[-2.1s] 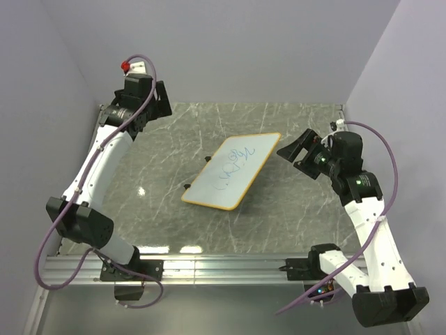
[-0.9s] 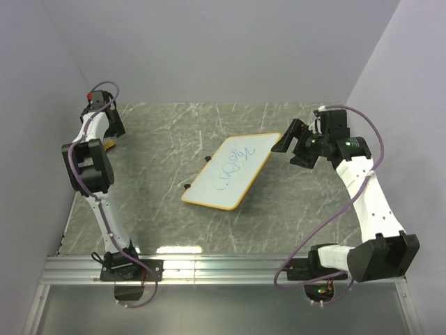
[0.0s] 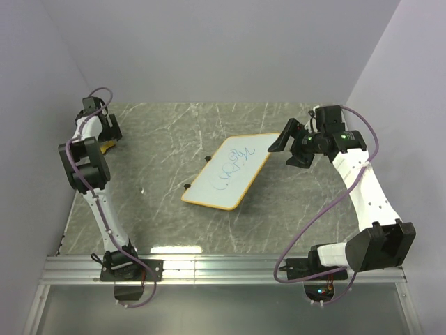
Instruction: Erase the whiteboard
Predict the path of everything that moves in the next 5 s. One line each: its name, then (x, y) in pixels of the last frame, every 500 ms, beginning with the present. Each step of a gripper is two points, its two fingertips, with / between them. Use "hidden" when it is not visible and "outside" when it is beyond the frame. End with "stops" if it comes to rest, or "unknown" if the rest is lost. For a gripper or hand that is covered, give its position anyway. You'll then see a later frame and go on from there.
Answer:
yellow bone-shaped eraser: (107, 147) (108, 147) (112, 144) (114, 144) (115, 145) (137, 139) (179, 136) (212, 148) (233, 160) (219, 167) (219, 169)
robot's left gripper: (97, 146)/(117, 140) (103, 150)/(122, 143) (110, 149)/(128, 142) (106, 150)/(123, 144) (114, 146)/(115, 146) (140, 145)/(141, 145) (175, 127)/(175, 127) (215, 152)/(215, 152) (234, 165)/(234, 165) (215, 171)/(216, 171) (225, 172)/(226, 173)
robot's right gripper: (269, 150)/(286, 162) (269, 154)/(286, 165) (268, 160)/(285, 171) (269, 162)/(286, 172) (268, 159)/(285, 170) (267, 147)/(281, 158) (252, 160)/(256, 162) stops

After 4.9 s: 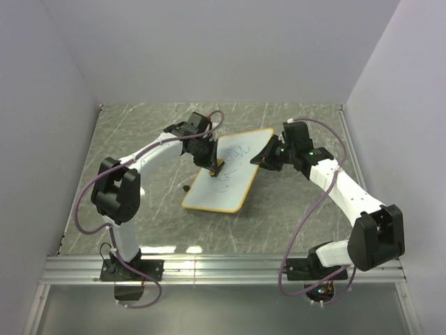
yellow bone-shaped eraser: (217, 167) (230, 176) (228, 180) (228, 184) (218, 191) (205, 185) (217, 178) (224, 183) (222, 185) (230, 150) (251, 146)
robot's left gripper: (217, 171)/(218, 171) (232, 180)/(233, 180) (209, 183)/(209, 182) (227, 189)/(228, 189) (219, 195)/(220, 195) (193, 190)/(193, 189) (222, 178)/(223, 178) (232, 193)/(232, 193) (220, 193)/(221, 193) (229, 152)/(230, 152) (252, 147)/(253, 147)

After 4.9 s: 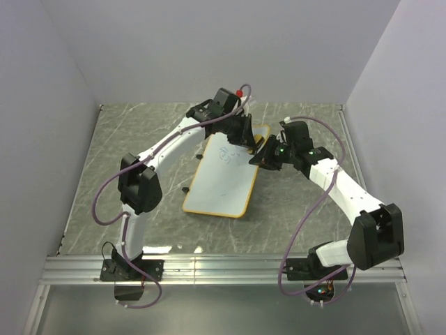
yellow bone-shaped eraser: (256, 144) (216, 154) (234, 150) (239, 149) (221, 147) (249, 143) (240, 151) (220, 161) (235, 165) (180, 163) (202, 183)
robot's left gripper: (254, 147)/(255, 147) (209, 160)/(210, 160) (235, 152)/(236, 152) (241, 153)/(242, 153) (219, 152)/(220, 152) (260, 152)/(260, 152) (229, 157)/(230, 157) (222, 165)/(223, 165) (236, 168)/(236, 168) (177, 163)/(178, 163) (206, 188)/(207, 188)

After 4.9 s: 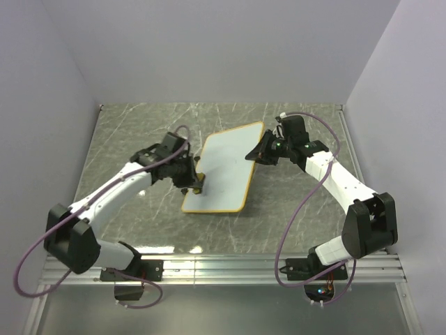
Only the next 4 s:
yellow bone-shaped eraser: (199, 183) (221, 184) (239, 180) (219, 191) (187, 183) (150, 169) (142, 187) (141, 204) (141, 204)
robot's left gripper: (199, 186)/(200, 186) (222, 187)/(223, 187) (240, 183)/(241, 183) (220, 194)/(221, 194) (190, 179)/(190, 179) (148, 173)/(149, 173) (134, 189)/(154, 179) (132, 180)/(154, 170) (118, 129)/(142, 117)
robot's right gripper: (247, 158)/(248, 158) (247, 158)/(248, 159) (246, 158)/(247, 158) (246, 158)/(247, 159) (246, 158)/(247, 159) (239, 157)/(255, 167) (264, 149)/(281, 160) (269, 161)/(286, 172) (282, 137)/(295, 151)

